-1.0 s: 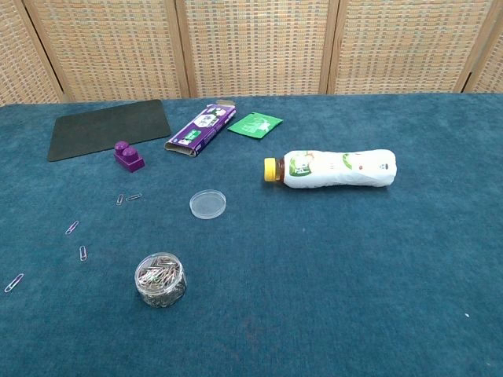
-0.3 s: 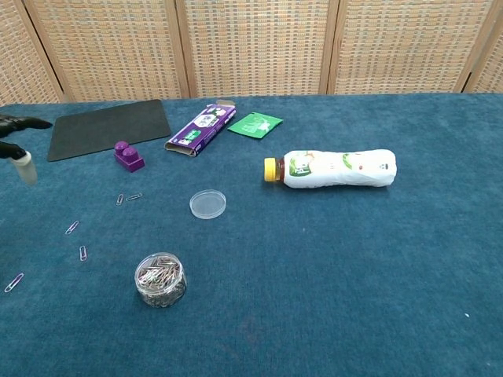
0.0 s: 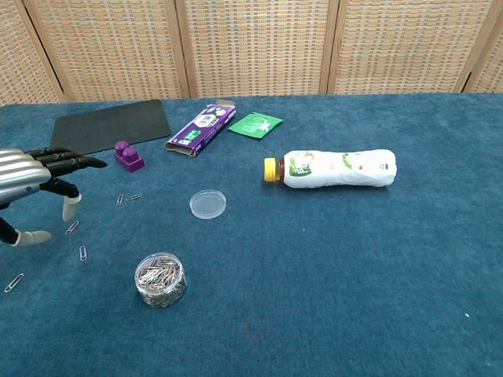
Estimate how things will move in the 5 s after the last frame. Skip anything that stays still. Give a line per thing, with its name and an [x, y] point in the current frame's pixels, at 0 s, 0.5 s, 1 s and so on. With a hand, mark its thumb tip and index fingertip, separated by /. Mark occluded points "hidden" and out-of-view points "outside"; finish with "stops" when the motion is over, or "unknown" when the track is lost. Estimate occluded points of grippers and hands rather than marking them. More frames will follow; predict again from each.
metal paper clip: [83, 253] [83, 253] [83, 253] [83, 254] [84, 225] [122, 229] [158, 263] [160, 272] stops
left robot hand: [49, 236]/[67, 219] [68, 259]/[82, 247] [77, 254]/[86, 248] [80, 252]/[83, 249] [81, 224]/[83, 223] [120, 229]/[122, 228] [151, 261]/[166, 249] [113, 269]/[170, 215] [26, 266]/[66, 229] [0, 283]/[15, 250] [0, 284]/[40, 251]

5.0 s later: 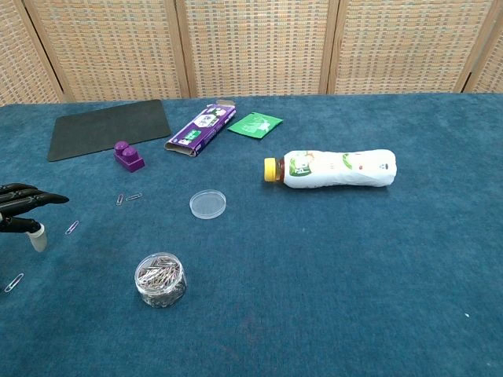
metal paper clip: [14, 283] [26, 279] [27, 279] [27, 279] [27, 279] [27, 279] [27, 279] [28, 280] [25, 280] [39, 267] [103, 225]
left robot hand: [0, 284]/[40, 251] [28, 285]/[68, 249] [16, 275]/[47, 246] [14, 274]/[33, 254] [13, 280]/[30, 265] [16, 280]/[28, 270] [20, 279]/[31, 269] [22, 282]/[31, 276] [23, 281]/[27, 278] [37, 267]/[41, 265] [102, 226]/[105, 224]

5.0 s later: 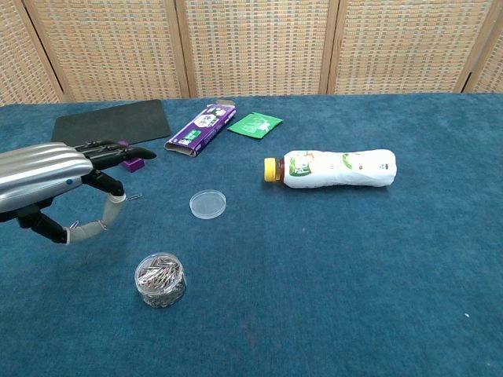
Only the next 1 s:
metal paper clip: [103, 225] [136, 259] [145, 271]
left robot hand: [102, 226]/[105, 224] [134, 259]/[138, 258] [141, 271]/[164, 252]

